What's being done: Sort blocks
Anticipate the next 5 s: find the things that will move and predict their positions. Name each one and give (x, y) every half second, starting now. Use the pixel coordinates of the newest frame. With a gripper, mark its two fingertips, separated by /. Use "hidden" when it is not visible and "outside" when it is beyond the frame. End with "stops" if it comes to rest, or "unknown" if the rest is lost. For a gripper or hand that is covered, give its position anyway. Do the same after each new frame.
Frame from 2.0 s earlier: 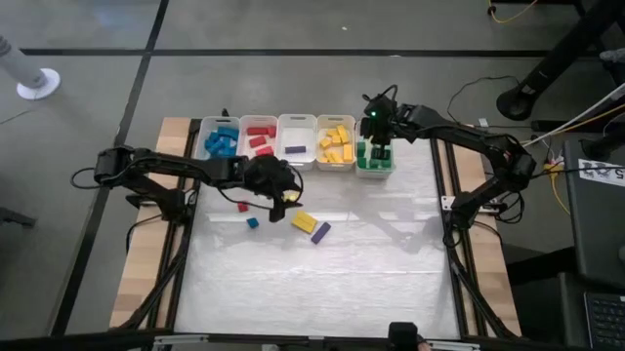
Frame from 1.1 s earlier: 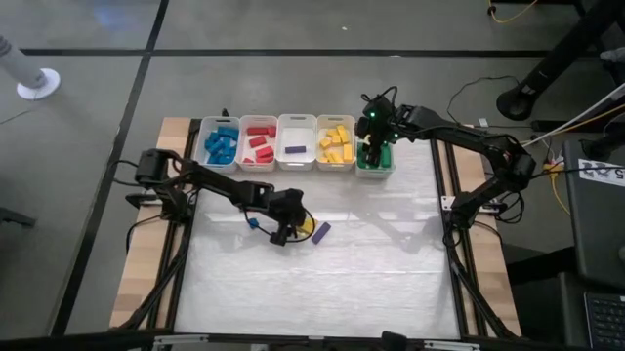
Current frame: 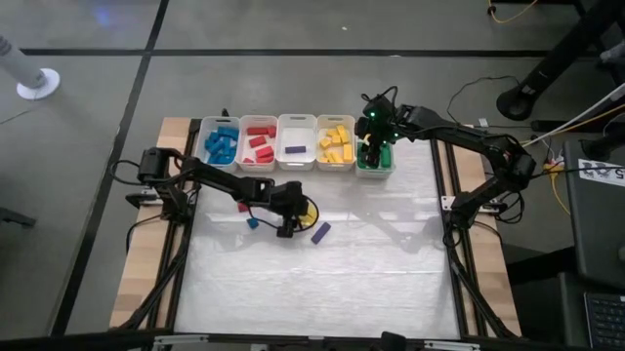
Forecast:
yellow rectangular block: (304, 218) (304, 219) (302, 222) (303, 219) (311, 192) (328, 144) (334, 150) (329, 154) stops
robot's left gripper: (306, 210)/(304, 222) (303, 213)/(301, 225) (299, 215)/(297, 227) (300, 219)/(300, 221) (319, 184)/(319, 187) (326, 147)/(327, 150) (334, 145)/(336, 152) (324, 139)/(326, 148) (296, 150)/(298, 158) (258, 186)/(260, 193) (248, 207)/(250, 214)
robot's right gripper: (358, 150)/(361, 139) (355, 147)/(358, 136) (355, 147)/(358, 137) (354, 150)/(357, 139) (343, 182)/(342, 171) (336, 211)/(332, 199) (329, 228)/(324, 217) (326, 231)/(321, 221) (325, 236)/(320, 226) (319, 228)/(316, 223) (303, 182)/(300, 175)

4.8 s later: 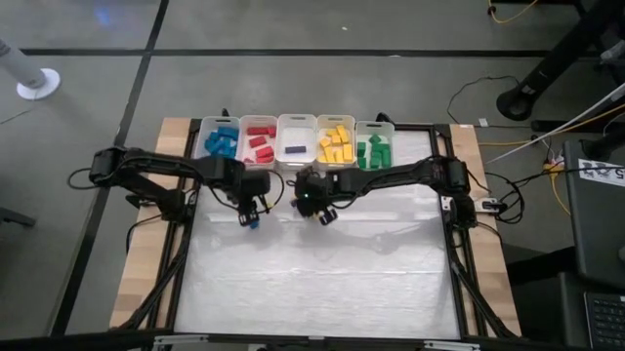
robot's left gripper: (251, 199)/(253, 206) (246, 216)/(248, 223) (246, 221)/(247, 228) (248, 217)/(247, 228) (252, 218)/(248, 230) (255, 218)/(250, 228) (254, 221)/(251, 227) (257, 222)/(256, 225) (263, 205)/(264, 207) (252, 162)/(253, 164) (223, 146)/(225, 148)
robot's right gripper: (307, 203)/(304, 196) (300, 153)/(298, 146) (301, 146)/(300, 137) (300, 148)/(299, 139) (300, 148)/(299, 139) (300, 148)/(299, 139) (301, 148)/(299, 139) (308, 136)/(307, 127) (318, 128)/(317, 118) (336, 166)/(334, 158) (335, 196)/(333, 189)

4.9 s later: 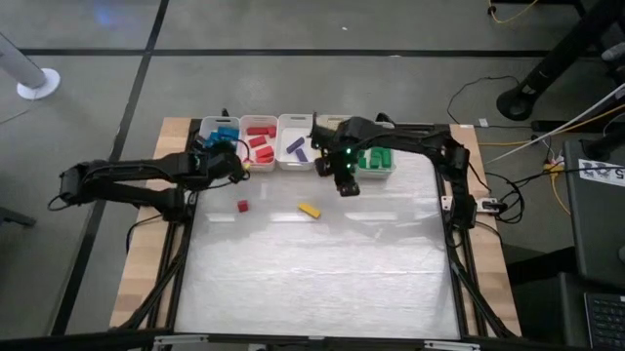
yellow rectangular block: (309, 210) (309, 210) (309, 210) (309, 210) (309, 210) (313, 197) (321, 174) (329, 151) stops
robot's left gripper: (227, 149)/(229, 150) (215, 141)/(222, 145) (219, 146)/(228, 152) (226, 154)/(234, 160) (226, 155)/(234, 161) (238, 175)/(244, 182) (243, 192)/(248, 199) (244, 204)/(248, 211) stops
robot's right gripper: (339, 190)/(337, 183) (321, 207)/(321, 199) (313, 214)/(314, 206) (311, 213)/(314, 205) (311, 215)/(314, 207) (309, 209)/(310, 206) (314, 171)/(314, 167) (340, 139)/(342, 131) (341, 138)/(344, 129) (339, 141)/(342, 132) (337, 143)/(340, 134)

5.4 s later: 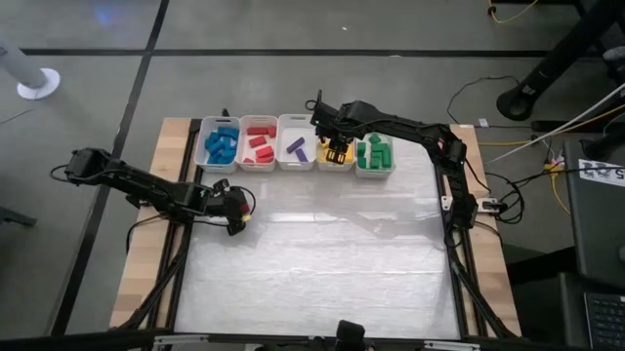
red cube: (244, 208) (248, 209) (248, 209) hidden hidden hidden (252, 221) stops
robot's left gripper: (243, 204)/(246, 212) (251, 205)/(254, 213) (253, 203)/(255, 212) (249, 211)/(253, 218) (240, 212)/(246, 216) (246, 214)/(252, 215) (248, 211)/(253, 216) (255, 213)/(256, 221) stops

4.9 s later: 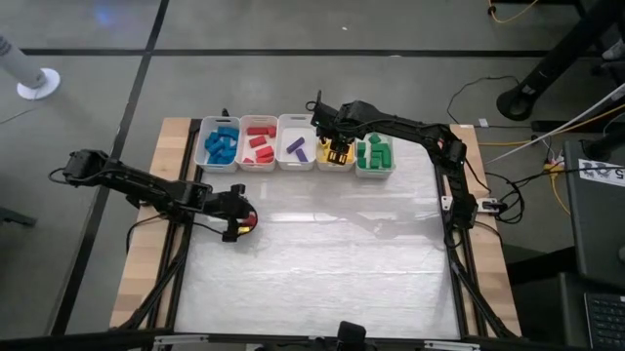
red cube: (250, 219) (250, 219) (250, 219) (250, 218) (253, 218) (255, 217) (260, 212) (274, 188) (272, 155) (267, 152) (266, 158)
robot's left gripper: (255, 213)/(253, 225) (255, 213)/(253, 226) (255, 213)/(253, 226) (255, 212)/(253, 225) (255, 215)/(253, 227) (255, 218)/(254, 225) (264, 213)/(264, 220) (278, 186)/(278, 193) (276, 154)/(279, 161) (260, 137)/(265, 143) (256, 133)/(265, 141)
robot's right gripper: (339, 144)/(342, 135) (341, 145)/(343, 135) (344, 137)/(346, 126) (366, 158)/(367, 147) (370, 179)/(371, 170) (375, 189)/(375, 181) (376, 189)/(376, 180) (385, 191)/(383, 181) (389, 185)/(389, 175) (387, 181)/(389, 172) (388, 179)/(391, 170)

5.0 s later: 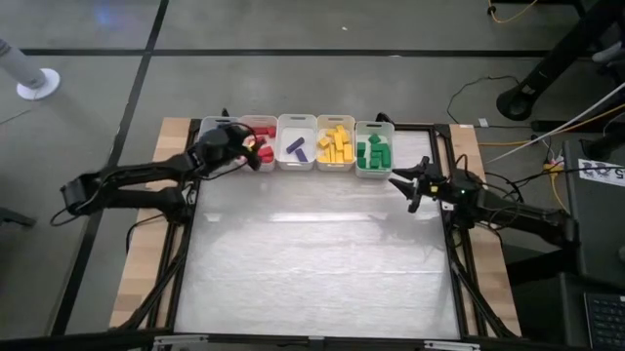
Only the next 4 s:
robot's left gripper: (256, 133)/(265, 141) (250, 154)/(255, 164) (256, 171)/(258, 183) (249, 174)/(251, 187) stops

